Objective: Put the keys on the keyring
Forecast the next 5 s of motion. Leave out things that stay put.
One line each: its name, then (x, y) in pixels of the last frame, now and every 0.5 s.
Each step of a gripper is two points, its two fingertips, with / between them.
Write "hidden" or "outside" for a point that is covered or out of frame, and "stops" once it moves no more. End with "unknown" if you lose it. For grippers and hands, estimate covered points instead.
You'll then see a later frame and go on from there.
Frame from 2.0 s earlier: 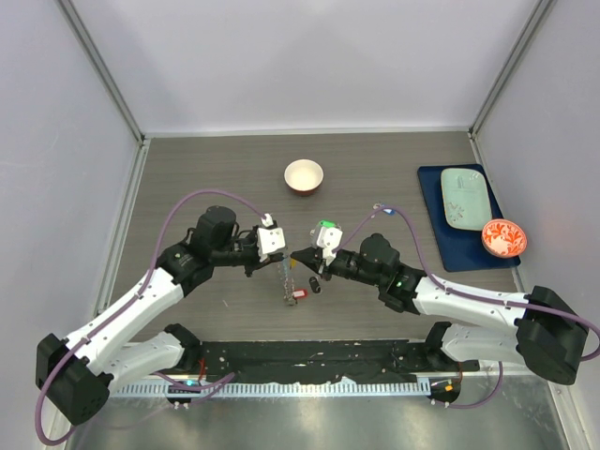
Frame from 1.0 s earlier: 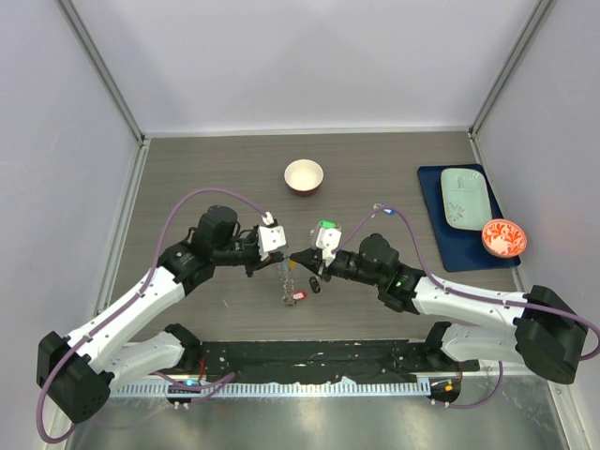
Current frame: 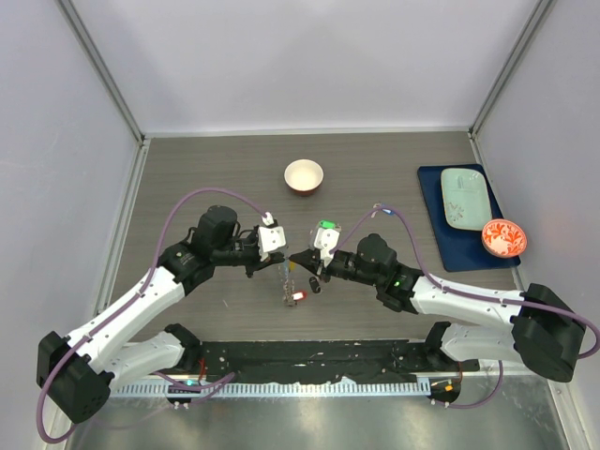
large wire keyring with blue grip: (286, 275) (286, 275) (286, 275) (286, 275) (286, 275) (286, 275) (285, 273) (283, 270) (269, 268) (253, 272) (253, 270)
key with red tag: (297, 296) (297, 296) (297, 296) (297, 296) (297, 296) (297, 296) (295, 297) (293, 298) (281, 295) (260, 295) (265, 286)
key with yellow tag: (291, 263) (292, 262) (291, 262) (292, 262) (291, 262) (290, 263) (290, 264) (291, 264) (304, 266) (338, 286) (343, 277)
robot's left gripper: (284, 259)/(284, 259) (284, 259)/(284, 259) (284, 259)/(284, 259) (284, 259)/(284, 259) (284, 259)/(284, 259) (284, 259)/(284, 259) (284, 260)/(284, 260) (285, 261)/(285, 261) (264, 246)/(265, 247) (245, 249)/(245, 249) (243, 251)/(243, 252)
robot's right gripper: (291, 256)/(291, 256) (291, 255)/(291, 255) (291, 256)/(291, 256) (291, 255)/(291, 255) (291, 255)/(291, 255) (291, 256)/(291, 256) (289, 259)/(289, 259) (289, 258)/(289, 258) (303, 258)/(303, 258) (339, 277)/(339, 277) (333, 261)/(333, 261)

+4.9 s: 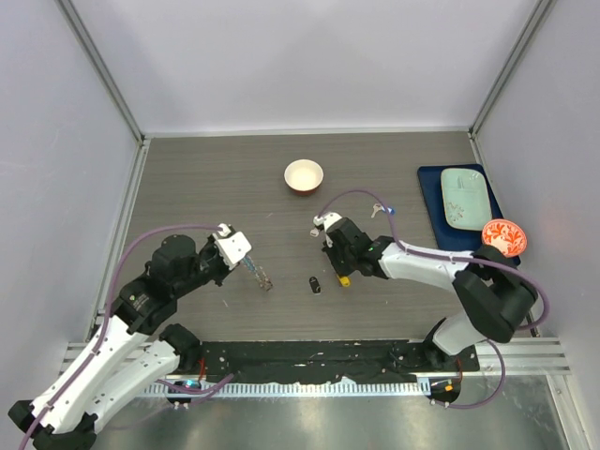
large wire keyring with blue grip: (253, 269) (254, 273) (256, 275) (257, 276) (258, 277) (261, 278) (266, 283) (267, 281) (268, 280) (268, 276) (274, 270)
key with red tag: (265, 284) (263, 290) (262, 296) (261, 297) (260, 296) (262, 297) (266, 302) (267, 304) (269, 306) (271, 305) (270, 299)
key with yellow tag: (343, 278) (341, 272) (341, 268) (343, 265) (345, 263) (347, 262) (347, 262) hidden hidden hidden hidden
robot's left gripper: (243, 251)/(243, 251) (245, 253)/(245, 253) (248, 255)/(248, 255) (250, 256)/(250, 256) (250, 257)/(251, 257) (252, 258)/(252, 258) (261, 270)/(261, 270) (264, 271)/(264, 271) (266, 271)/(266, 271) (264, 267)/(266, 269) (250, 249)/(265, 262)
robot's right gripper: (337, 266)/(337, 266) (329, 257)/(329, 257) (337, 249)/(337, 249) (344, 252)/(344, 252) (348, 252)/(351, 251) (347, 250)/(356, 247) (307, 239)/(314, 229) (276, 272)/(278, 256) (269, 272)/(270, 266) (268, 266)/(268, 266) (277, 259)/(277, 259)

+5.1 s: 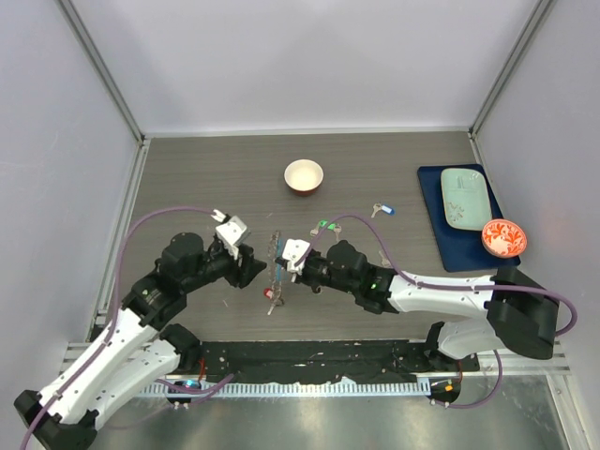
large wire keyring with blue grip: (276, 268) (277, 267) (278, 271) (278, 271) (279, 268) (279, 267) (280, 267) (287, 273) (280, 262) (279, 269) (278, 271)
robot's left gripper: (254, 250)/(266, 263) (264, 252)/(269, 259) (271, 256)/(274, 261) (265, 254)/(273, 265) (263, 256)/(270, 263) (269, 251)/(274, 256) (272, 255)/(272, 255) (268, 252)/(271, 254) (247, 239)/(259, 243) (265, 249)/(276, 261) (266, 257)/(272, 268)
robot's right gripper: (277, 259)/(277, 259) (277, 259)/(277, 259) (279, 262)/(279, 262) (278, 261)/(278, 261) (278, 258)/(278, 258) (278, 258)/(278, 258) (279, 254)/(279, 254) (285, 246)/(285, 246) (285, 247)/(285, 247) (283, 255)/(283, 255) (279, 262)/(279, 262)

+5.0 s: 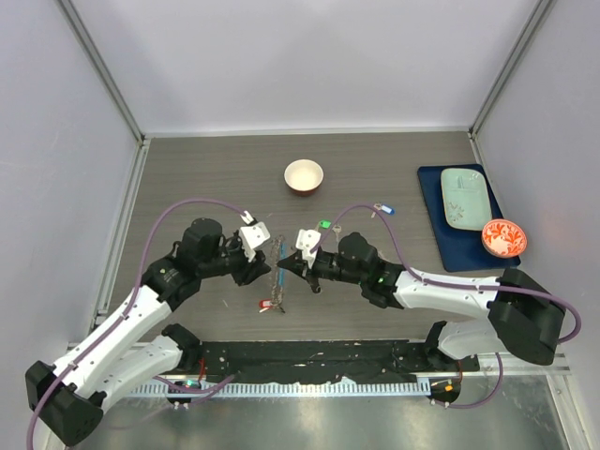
large wire keyring with blue grip: (278, 271) (277, 275) (277, 277) (274, 286) (273, 283) (272, 280) stops
key with red tag: (266, 306) (270, 307) (271, 307) (278, 313) (285, 312) (281, 311) (276, 309) stops
robot's left gripper: (265, 258)/(270, 268) (269, 263)/(273, 272) (271, 268)/(271, 268) (273, 279)/(273, 279) (269, 271)/(269, 274) (257, 245)/(261, 255) (262, 261)/(265, 268) (269, 266)/(272, 271) (270, 267)/(273, 271) (266, 261)/(275, 273) (270, 262)/(277, 276)
robot's right gripper: (279, 262)/(279, 262) (278, 266)/(278, 266) (277, 268)/(277, 268) (276, 277)/(276, 277) (274, 278)/(274, 278) (274, 283)/(274, 283) (274, 272)/(274, 272) stops

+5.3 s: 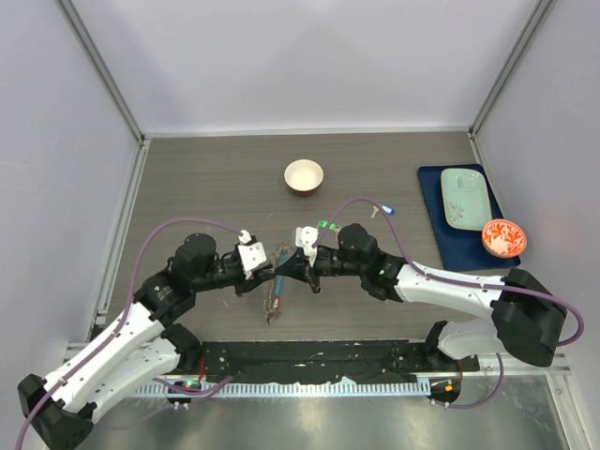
robot's left gripper: (272, 266)/(275, 274) (273, 271)/(274, 275) (249, 247)/(256, 254) (261, 262)/(264, 267) (270, 274)/(272, 279) (268, 268)/(272, 276) (274, 271)/(275, 272) (272, 273)/(272, 273) stops
robot's right gripper: (276, 271)/(276, 271) (277, 272)/(277, 272) (277, 271)/(277, 271) (277, 270)/(277, 270) (277, 270)/(277, 270) (277, 271)/(277, 271) (277, 271)/(277, 271) (280, 265)/(282, 255) (280, 266)/(282, 256) (274, 267)/(277, 258) (301, 247)/(313, 237)

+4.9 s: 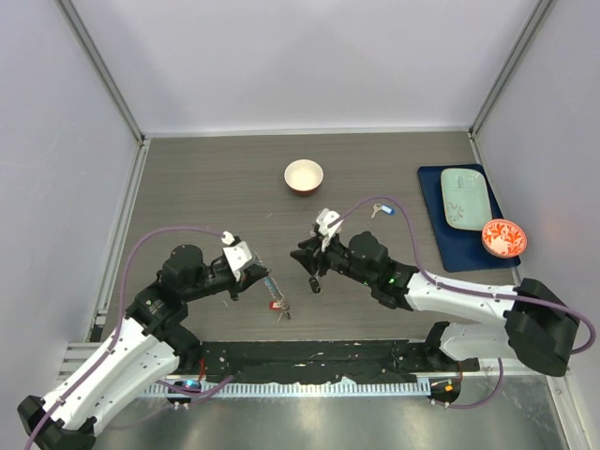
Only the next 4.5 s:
key with yellow tag: hidden hidden (347, 262) (347, 262) (348, 262) (348, 262) hidden (306, 267) (301, 272) (294, 279)
robot's left gripper: (267, 271)/(268, 271) (267, 272)/(267, 272) (263, 274)/(263, 274) (262, 274)/(262, 274) (262, 274)/(262, 274) (262, 274)/(262, 274) (265, 277)/(265, 278) (275, 272)/(275, 273) (278, 277)/(278, 277) (279, 279)/(279, 279)
robot's right gripper: (292, 252)/(299, 243) (344, 253)/(360, 247) (345, 249)/(353, 245) (347, 253)/(353, 250) (349, 257)/(353, 254) (352, 256)/(354, 255) (347, 248)/(347, 248) (310, 258)/(310, 258) (296, 267)/(296, 267) (290, 277)/(290, 277)

